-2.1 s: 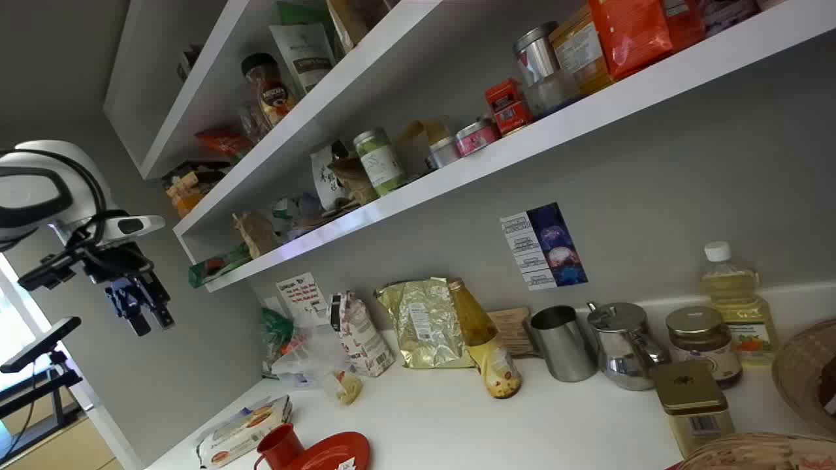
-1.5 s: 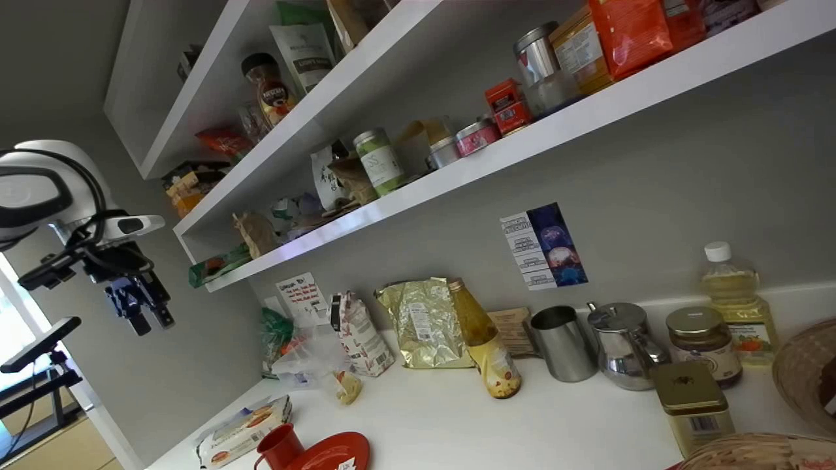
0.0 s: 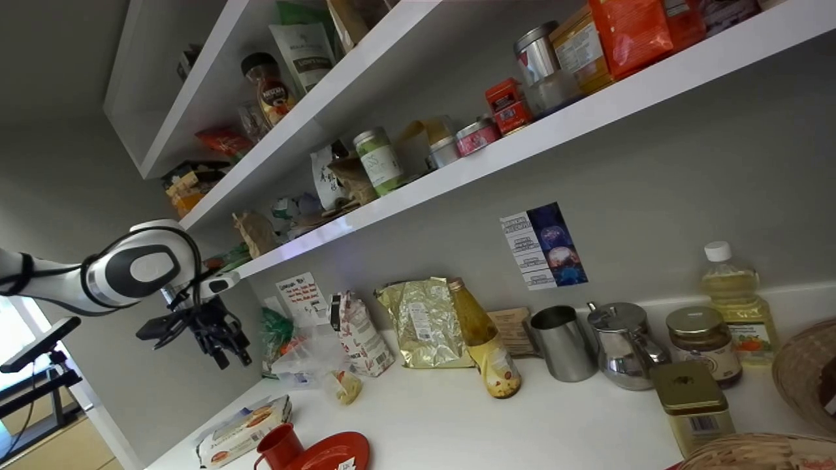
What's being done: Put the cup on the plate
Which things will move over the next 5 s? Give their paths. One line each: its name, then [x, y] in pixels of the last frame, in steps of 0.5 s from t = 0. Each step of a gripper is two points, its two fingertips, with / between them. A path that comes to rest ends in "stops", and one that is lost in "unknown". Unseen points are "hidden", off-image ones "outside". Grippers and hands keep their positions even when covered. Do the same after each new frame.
gripper: [250, 367]/[228, 368] [241, 373]/[219, 375] [234, 389]/[212, 392] [238, 406]/[215, 407] [246, 430]/[225, 430] [260, 432]/[243, 428] [251, 430]/[237, 426] [250, 431]/[236, 427] [256, 434]/[242, 430] [295, 443]/[284, 436] [289, 432]/[282, 423]

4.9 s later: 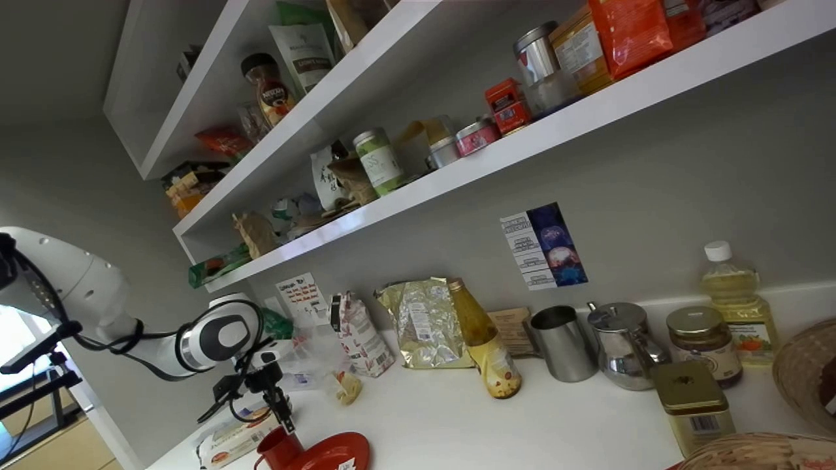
red cup: [281, 449] [281, 449] [281, 449] [284, 448] [291, 443] [293, 434] [295, 418] [306, 419] [304, 441] [295, 454] [286, 466]
gripper: [293, 433]/[285, 424] [281, 437]/[274, 428] [292, 448]/[286, 439] [297, 454]/[294, 450] [298, 453]/[297, 452] [299, 439]/[299, 439] [302, 425]/[302, 424] [313, 426]/[312, 426] [309, 452]/[309, 451] outside outside

